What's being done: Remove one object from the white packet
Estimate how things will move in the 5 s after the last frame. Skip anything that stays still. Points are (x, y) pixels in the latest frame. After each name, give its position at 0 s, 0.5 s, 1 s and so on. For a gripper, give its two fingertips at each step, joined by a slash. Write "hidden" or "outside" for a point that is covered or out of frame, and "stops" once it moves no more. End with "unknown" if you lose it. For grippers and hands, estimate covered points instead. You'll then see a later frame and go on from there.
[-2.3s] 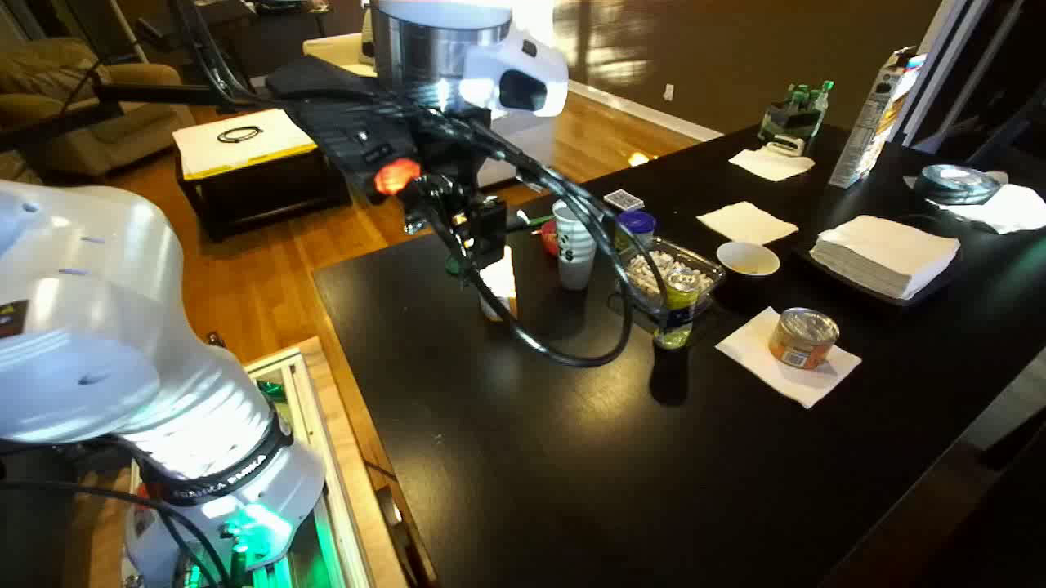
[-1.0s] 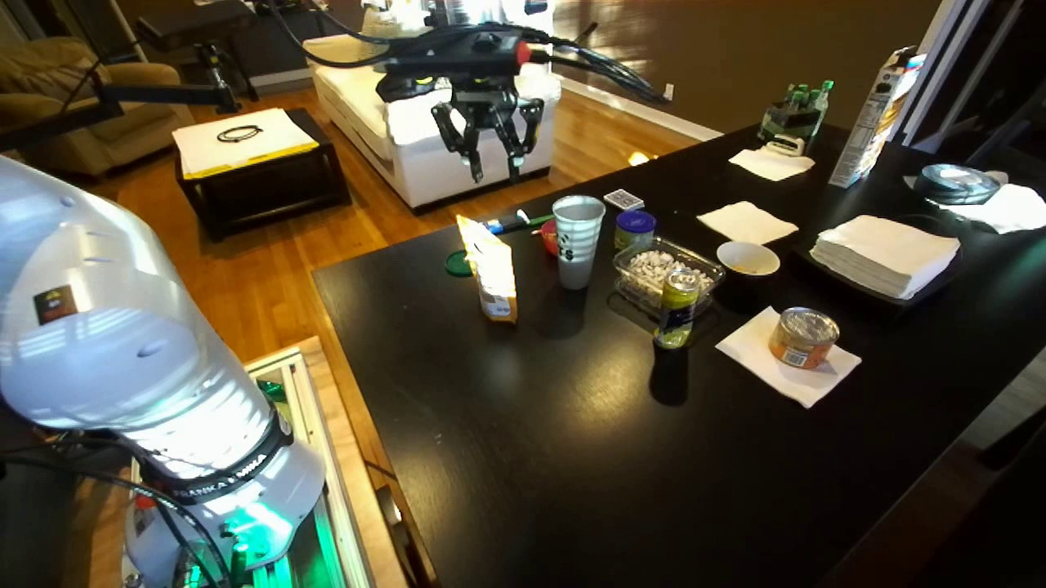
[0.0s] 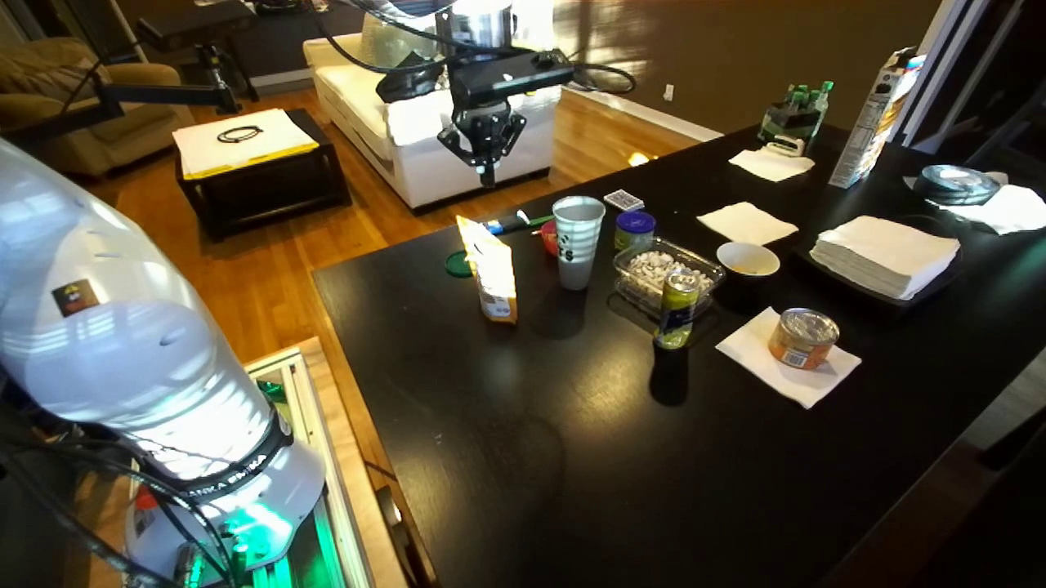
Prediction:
gripper: (490, 185)/(490, 185) (477, 192)/(477, 192) (462, 199)/(461, 199) (479, 221)/(478, 221) (483, 230)/(483, 230) (484, 232)/(483, 232) (487, 231)/(486, 231) (492, 236)/(491, 236) (498, 233)/(495, 235) (505, 227)/(485, 239) (510, 226)/(477, 245)

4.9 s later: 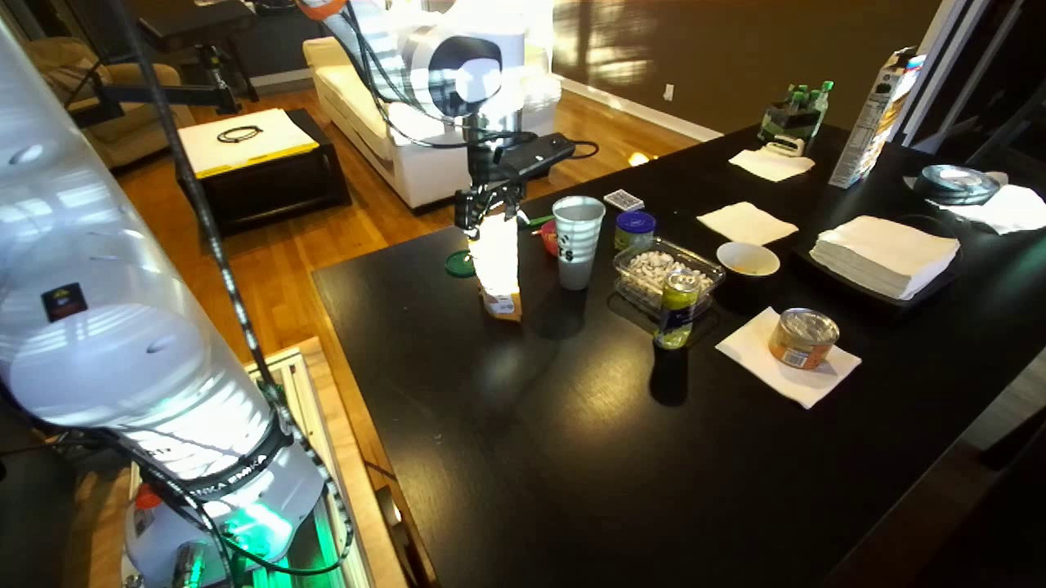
yellow dried fruit slice: hidden hidden hidden hidden hidden hidden (502, 217) (490, 210) (485, 227) (497, 291) (505, 327)
gripper: (510, 225)/(478, 245) (507, 230)/(480, 247) (510, 236)/(480, 253) (507, 247)/(487, 260) (501, 258)/(497, 260) (505, 246)/(501, 248) (504, 217)/(501, 219) (497, 196)/(493, 198) (489, 229)/(483, 230) (504, 294)/(498, 294) (512, 327)/(506, 327)

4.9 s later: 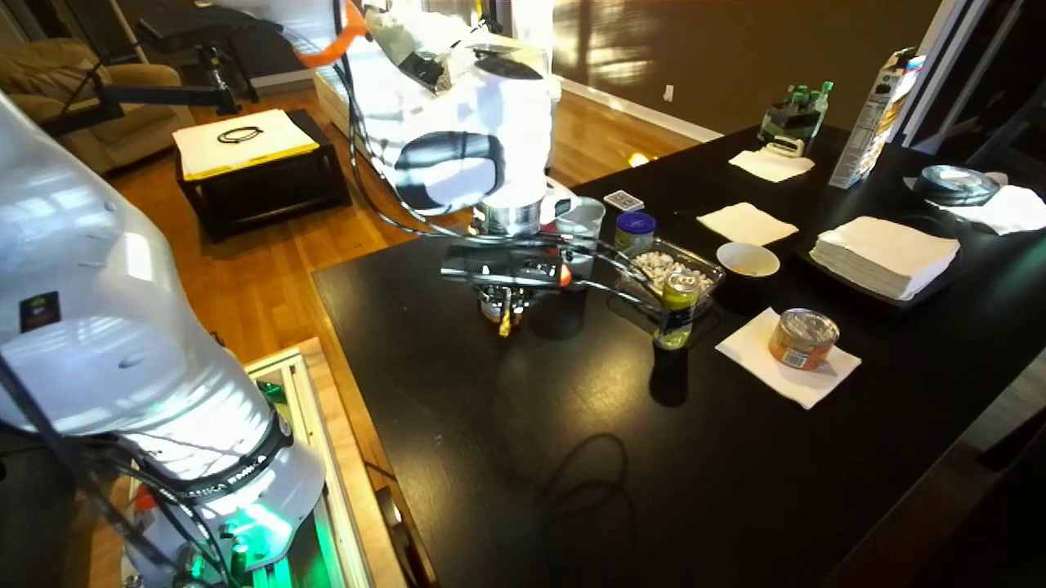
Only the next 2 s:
yellow dried fruit slice: (505, 320) (505, 345) (514, 385) stops
gripper: (512, 319)/(507, 319) (511, 340)/(502, 338) (539, 320)/(501, 313) (518, 285)/(468, 261) (500, 263)/(452, 238)

